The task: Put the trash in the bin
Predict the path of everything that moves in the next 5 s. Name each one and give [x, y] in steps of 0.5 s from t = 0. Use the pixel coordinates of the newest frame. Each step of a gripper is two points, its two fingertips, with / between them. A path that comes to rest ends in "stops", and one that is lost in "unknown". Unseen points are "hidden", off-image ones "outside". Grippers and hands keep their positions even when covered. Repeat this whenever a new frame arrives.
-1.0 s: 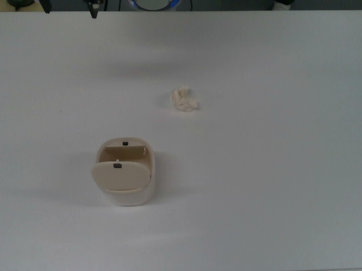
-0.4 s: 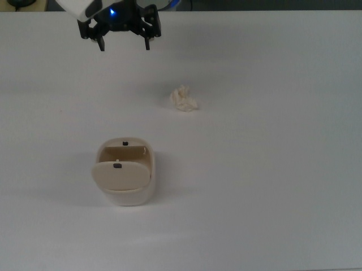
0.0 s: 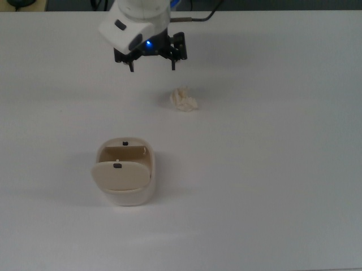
crumpled white tissue: [184, 99] [184, 99] [184, 99] [184, 99] [189, 101] [189, 110] [160, 117] [140, 128] [127, 163] [136, 168] [138, 169]
gripper: [133, 69]/[171, 67] [156, 83]/[190, 84] [167, 87]/[198, 89] [169, 94]/[199, 96] [177, 97]/[196, 99] [181, 109]/[184, 109] [150, 117]/[153, 117] [130, 116]/[133, 118] [96, 119]/[116, 131] [95, 84]/[131, 99] [94, 53]/[134, 59]

